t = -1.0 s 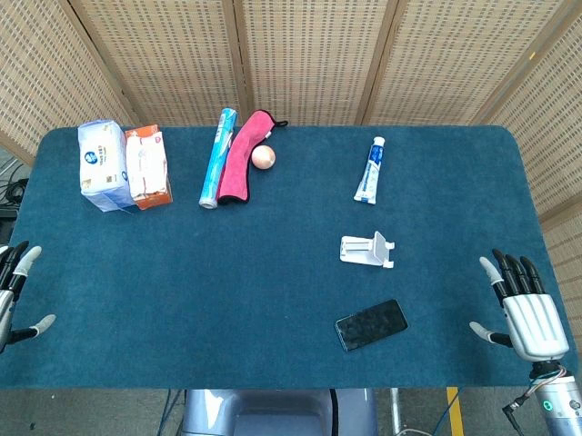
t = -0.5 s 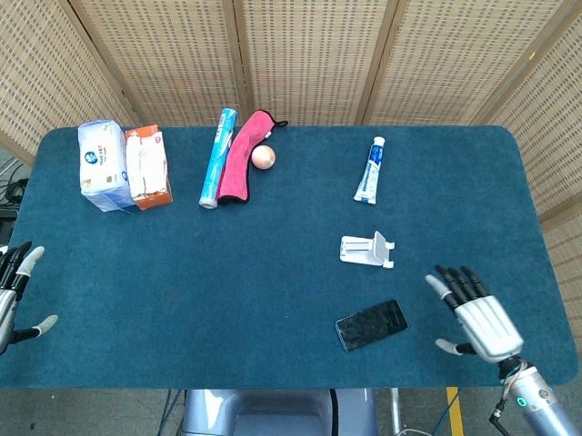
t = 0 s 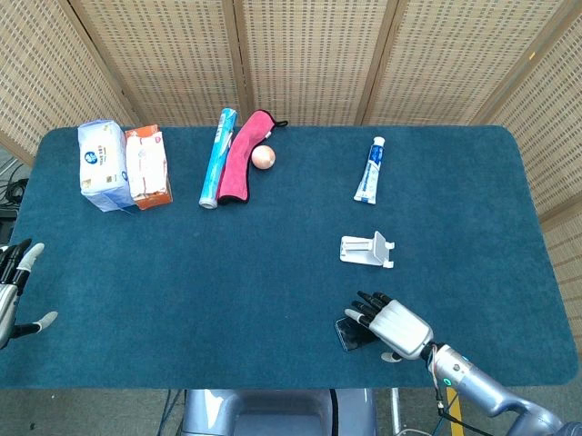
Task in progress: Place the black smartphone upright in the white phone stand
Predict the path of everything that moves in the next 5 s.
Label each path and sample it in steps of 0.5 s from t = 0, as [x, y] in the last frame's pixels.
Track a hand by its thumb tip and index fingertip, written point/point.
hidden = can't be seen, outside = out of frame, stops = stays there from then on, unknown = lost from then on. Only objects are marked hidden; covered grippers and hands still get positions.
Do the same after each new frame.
black smartphone: [371, 325] [371, 325] [371, 325] [371, 326] [373, 317] [388, 268] [389, 246] [383, 233] [378, 230] [375, 233] [375, 237]
left robot hand: [56, 313]/[43, 245] [56, 313]/[43, 245] [57, 314]/[45, 245] [58, 314]/[46, 245] [58, 314]/[47, 245] [59, 315]/[47, 246] [60, 314]/[48, 245] [59, 312]/[47, 244] [60, 311]/[49, 243] [63, 310]/[53, 242] [66, 309]/[57, 242]
right robot hand: [382, 356]/[346, 312] [373, 355]/[337, 314] [371, 353]/[337, 312] [368, 352]/[339, 315] [366, 340]/[343, 301] [376, 290]/[370, 245] [376, 265]/[377, 221] [370, 251]/[373, 209] [365, 247]/[367, 206] [362, 248]/[362, 209] [362, 252]/[361, 213]

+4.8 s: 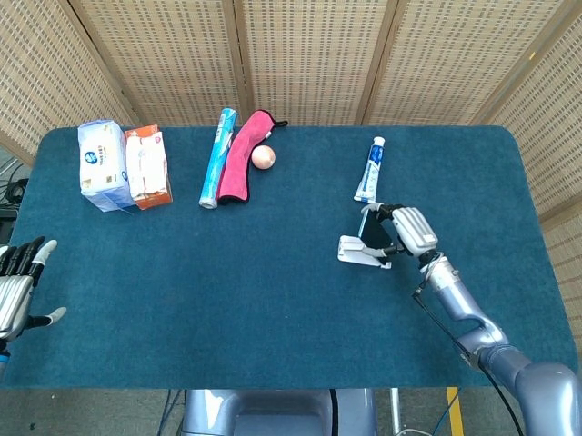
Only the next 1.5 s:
right robot hand: [363, 250]/[362, 211] [361, 255]/[360, 216] [367, 261]/[362, 197] [387, 263]/[387, 199]

